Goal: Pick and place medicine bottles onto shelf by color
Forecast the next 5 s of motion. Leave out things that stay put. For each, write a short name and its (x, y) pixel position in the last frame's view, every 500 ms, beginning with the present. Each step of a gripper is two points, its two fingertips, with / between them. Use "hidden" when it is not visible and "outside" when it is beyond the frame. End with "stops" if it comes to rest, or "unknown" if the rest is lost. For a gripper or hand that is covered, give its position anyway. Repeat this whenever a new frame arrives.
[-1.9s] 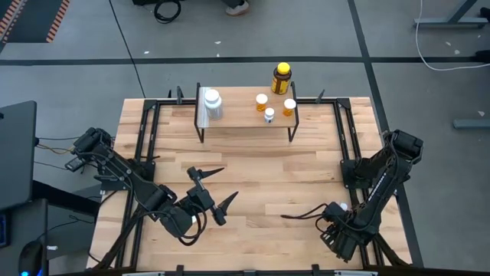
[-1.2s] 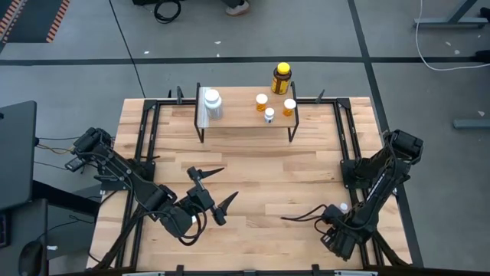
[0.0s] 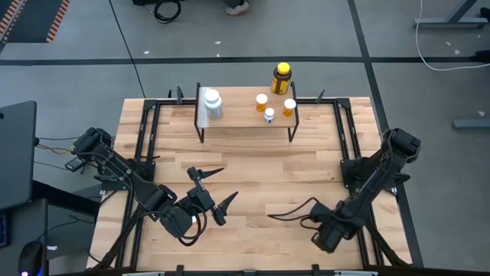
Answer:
robot's left gripper: (224, 168)/(238, 192) (219, 170)/(234, 193) (217, 172)/(231, 195) (217, 172)/(231, 195) (217, 172)/(231, 195) (217, 172)/(231, 195) (217, 172)/(231, 195) (215, 170)/(230, 193) (211, 170)/(227, 192) (207, 174)/(224, 196) (207, 173)/(225, 196)
robot's right gripper: (326, 232)/(329, 227) (306, 214)/(309, 209) (294, 199)/(297, 194) (293, 203)/(296, 198) (288, 208)/(291, 203) (288, 208)/(292, 202) (288, 207)/(291, 201) (276, 191)/(279, 186) (276, 154)/(280, 148) (283, 131)/(288, 125) (282, 123)/(286, 118)

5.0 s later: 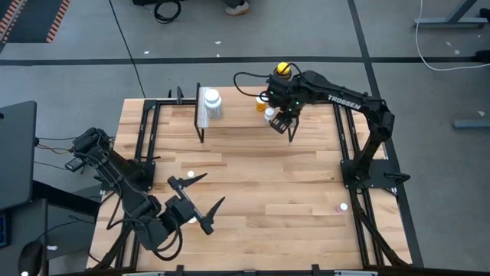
small white bottle with blue label: (269, 115) (269, 115) (269, 115) (270, 115) (271, 115) (273, 114) (274, 114) (274, 114) (278, 114) stops
robot's right gripper: (282, 123)/(286, 118) (280, 122)/(283, 117) (277, 116)/(281, 110) (263, 115)/(267, 110) (259, 119)/(263, 113) (262, 117)/(266, 111) (264, 116)/(267, 110) (263, 117)/(267, 112) (267, 121)/(271, 116) (264, 120)/(267, 115) (263, 120)/(267, 115)

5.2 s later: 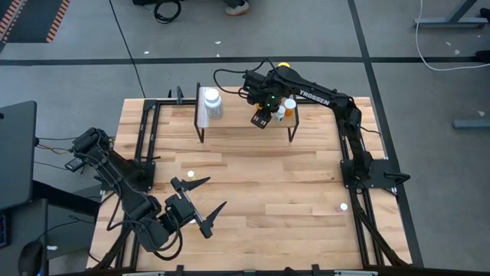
robot's left gripper: (210, 178)/(226, 201) (210, 178)/(226, 201) (210, 178)/(226, 201) (211, 179)/(226, 203) (218, 192)/(227, 216) (195, 195)/(205, 214) (190, 198)/(202, 214) (184, 209)/(199, 223) (186, 213)/(200, 227) (186, 211)/(200, 224) (187, 213)/(199, 223)
robot's right gripper: (263, 120)/(268, 113) (264, 117)/(269, 109) (268, 121)/(273, 112) (257, 157)/(260, 146) (256, 190)/(255, 179) (270, 198)/(269, 189) (278, 206)/(276, 196) (283, 208)/(280, 198) stops

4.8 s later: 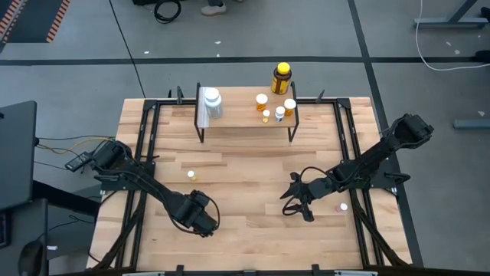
robot's left gripper: (187, 212)/(199, 224) (188, 213)/(198, 223) (189, 214)/(197, 222) (190, 213)/(198, 220) (199, 208)/(207, 216) (210, 192)/(217, 200) (221, 163)/(227, 172) (225, 133)/(232, 141) (224, 119)/(231, 127) (225, 114)/(231, 123) (234, 108)/(240, 117)

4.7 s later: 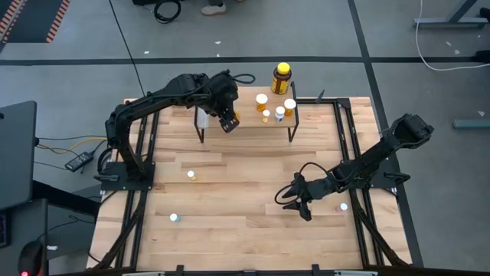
robot's left gripper: (227, 110)/(233, 118) (236, 108)/(242, 117) (232, 106)/(238, 115) (230, 109)/(235, 118) (229, 109)/(235, 118) (229, 108)/(235, 118) (231, 104)/(238, 115) (232, 107)/(238, 118) (232, 129)/(239, 141) (225, 157)/(230, 168) (185, 158)/(193, 170)

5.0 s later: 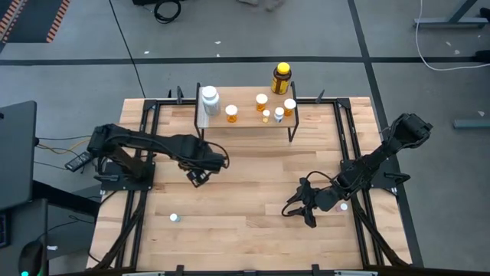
robot's left gripper: (185, 158)/(193, 170) (185, 162)/(193, 175) (185, 168)/(194, 180) (187, 171)/(195, 182) (187, 171)/(195, 181) (189, 173)/(194, 179) (190, 173)/(194, 179) (190, 173)/(194, 178) (190, 175)/(193, 180) (200, 171)/(203, 177) (219, 146)/(221, 151)

